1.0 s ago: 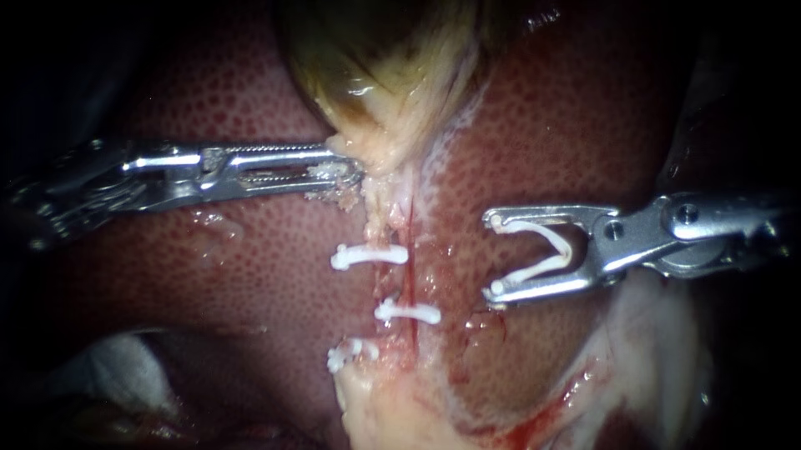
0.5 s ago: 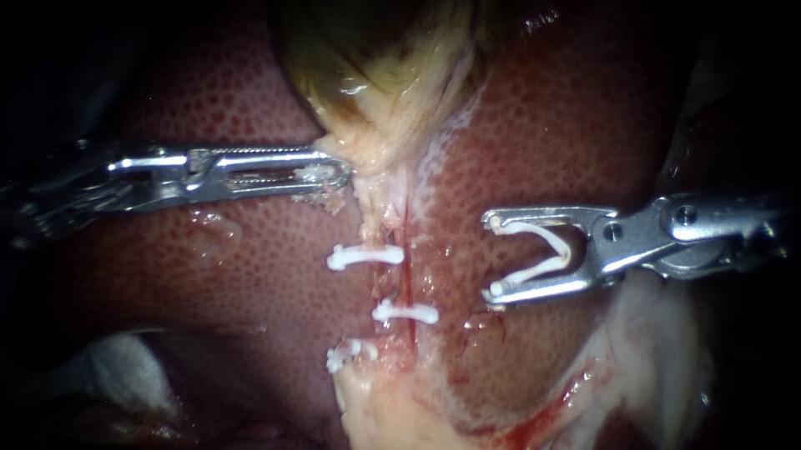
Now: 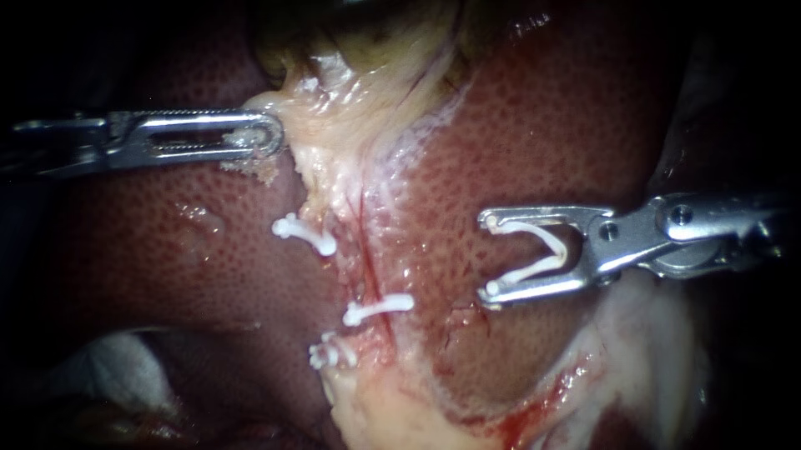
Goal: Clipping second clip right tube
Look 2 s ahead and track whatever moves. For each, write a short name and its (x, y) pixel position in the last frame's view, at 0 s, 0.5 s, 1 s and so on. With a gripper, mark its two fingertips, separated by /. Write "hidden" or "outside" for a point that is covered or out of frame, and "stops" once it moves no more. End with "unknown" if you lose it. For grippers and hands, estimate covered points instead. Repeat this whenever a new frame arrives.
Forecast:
white surgical clip: (528, 255) (488, 269) (430, 290) (410, 296) (390, 301)
left gripper: (282, 129)/(280, 140) (283, 132)/(281, 143) (285, 138)/(284, 149) (287, 141)/(285, 152) (288, 144)/(287, 155)
right gripper: (481, 216)/(479, 301) (445, 234)/(441, 311) (395, 261)/(386, 326) (375, 271)/(366, 329) (355, 280)/(346, 333)

